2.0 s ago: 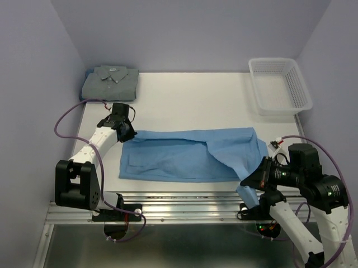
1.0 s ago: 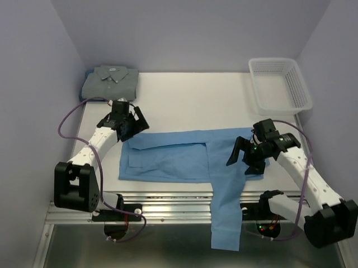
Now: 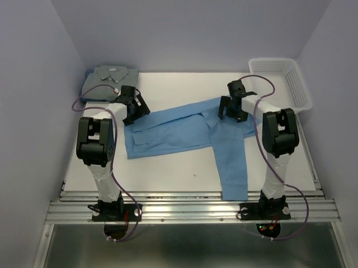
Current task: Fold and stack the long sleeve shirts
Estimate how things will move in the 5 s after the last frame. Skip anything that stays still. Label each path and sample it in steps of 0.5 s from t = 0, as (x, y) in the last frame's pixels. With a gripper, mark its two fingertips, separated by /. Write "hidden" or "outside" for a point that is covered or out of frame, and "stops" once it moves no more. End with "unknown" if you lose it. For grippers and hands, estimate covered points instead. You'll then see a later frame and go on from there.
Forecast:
light blue long sleeve shirt: (199, 135) (199, 135) (199, 135) (199, 135) (199, 135) (199, 135) (198, 133) (194, 128) (192, 126) stops
robot's left gripper: (134, 122)/(148, 114) (164, 113)/(182, 115) (217, 174)/(227, 190) (244, 185)/(248, 204) (244, 184)/(248, 202) (240, 179)/(244, 191) (245, 189)/(245, 189) (223, 142)/(223, 142) (201, 108)/(201, 108) (168, 100)/(168, 100) (153, 105)/(153, 105)
robot's right gripper: (220, 118)/(237, 121) (225, 112)/(242, 116) (241, 112)/(258, 120) (247, 113)/(262, 123) (247, 113)/(262, 123) (248, 113)/(263, 123) (248, 115)/(263, 125) (249, 97)/(263, 108) (246, 87)/(260, 97) (243, 92)/(256, 101) (238, 97)/(251, 105)

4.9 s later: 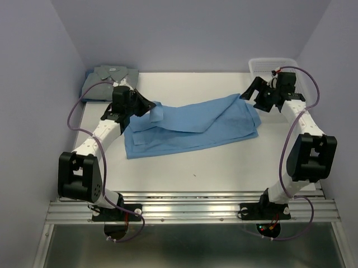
robot's left gripper: (154, 104)/(154, 104) (152, 110)/(152, 110) (152, 118)/(152, 118) (128, 122)/(142, 111) (168, 120)/(182, 114) (159, 130)/(175, 125) (113, 129)/(130, 121) (145, 127)/(163, 126) (139, 136)/(156, 137) (108, 143)/(125, 139) (140, 114)/(156, 109)
robot's right gripper: (239, 97)/(252, 105) (228, 98)/(242, 105) (211, 94)/(225, 98) (208, 97)/(222, 100) (212, 99)/(226, 102) (213, 101)/(228, 105) (214, 101)/(229, 105) (215, 101)/(229, 105) (215, 101)/(229, 105) (215, 102)/(229, 105) (221, 115)/(236, 119)

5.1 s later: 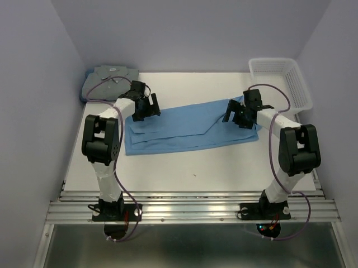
light blue long sleeve shirt: (191, 127) (183, 126) (189, 131) (187, 137) (187, 137) (187, 137) (188, 136) (189, 135) stops
robot's left gripper: (144, 119)/(159, 114) (145, 147)/(160, 140) (179, 176)/(195, 170) (171, 150)/(188, 145) (147, 176)/(163, 168) (154, 184)/(164, 177) (160, 178)/(161, 177) (163, 177)/(163, 177) (165, 178)/(165, 178) stops
robot's right gripper: (222, 121)/(238, 126) (214, 106)/(228, 110) (194, 89)/(206, 90) (196, 95)/(210, 95) (179, 115)/(195, 108) (170, 99)/(185, 93) (172, 95)/(182, 92) (178, 92)/(180, 91) (183, 85)/(190, 85) (178, 88)/(192, 85) (179, 87)/(194, 84)

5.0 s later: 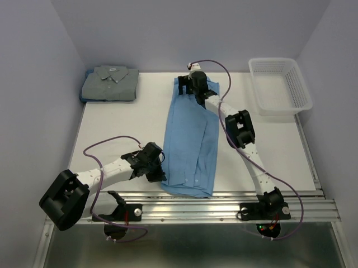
light blue long sleeve shirt: (191, 137) (191, 136) (191, 136) (191, 136) (191, 127) (191, 107) stops
robot's left gripper: (165, 179)/(165, 179) (166, 174)/(166, 174) (167, 175)/(167, 175) (167, 176)/(167, 176) (171, 161)/(171, 161) (171, 110)/(171, 110) (176, 106)/(176, 106) (166, 107)/(180, 101) (160, 102)/(175, 95) (151, 136)/(165, 127) (155, 144)/(168, 135)
robot's right gripper: (179, 87)/(194, 84) (196, 76)/(214, 75) (209, 178)/(224, 183) (205, 191)/(217, 195) (201, 166)/(201, 166) (206, 115)/(206, 115) (209, 114)/(209, 114) (201, 106)/(214, 109) (189, 102)/(202, 102) (171, 111)/(181, 109) (175, 102)/(188, 99)

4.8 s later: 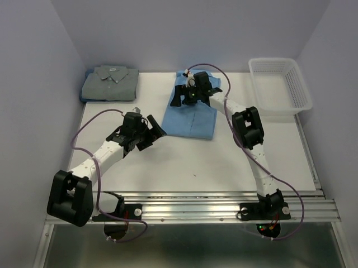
light blue long sleeve shirt: (192, 105) (193, 105) (191, 111) (188, 119) (187, 119) (187, 123) (187, 126) stops
robot's left gripper: (152, 143)/(166, 134) (159, 145)/(172, 136) (169, 154)/(180, 143) (168, 155)/(175, 147) (170, 148)/(176, 141) (172, 147)/(172, 147) (168, 137)/(168, 137) (171, 122)/(171, 122) (177, 119)/(177, 119) (191, 110)/(191, 110) (186, 114)/(201, 110)
robot's right gripper: (170, 105)/(182, 103) (188, 91)/(201, 90) (194, 105)/(207, 105) (194, 113)/(207, 115) (194, 113)/(207, 115) (195, 117)/(208, 117) (183, 134)/(185, 133) (182, 132)/(185, 131) (210, 119)/(212, 119) (208, 125)/(210, 125) (212, 120)/(216, 120)

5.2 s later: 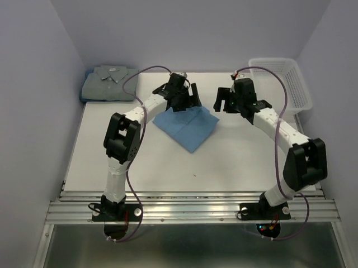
light blue long sleeve shirt: (186, 126) (185, 123) (187, 122) (196, 125) (196, 125) (196, 125) (197, 124) (164, 117) (158, 125) (174, 128) (184, 129)
robot's left gripper: (186, 109)/(201, 105) (185, 97)/(198, 93) (176, 102)/(189, 97) (167, 114)/(180, 108) (145, 111)/(158, 103) (132, 132)/(144, 121) (125, 133)/(138, 122) (118, 129)/(131, 117) (104, 121)/(117, 107) (111, 121)/(124, 107) (126, 122)/(138, 111)
robot's right gripper: (214, 106)/(230, 107) (198, 118)/(211, 116) (194, 116)/(207, 116) (203, 111)/(217, 110) (169, 142)/(181, 129) (169, 133)/(182, 121) (180, 129)/(180, 128) (158, 114)/(158, 114) (156, 108)/(156, 108) (191, 109)/(192, 112) (219, 105)/(230, 113)

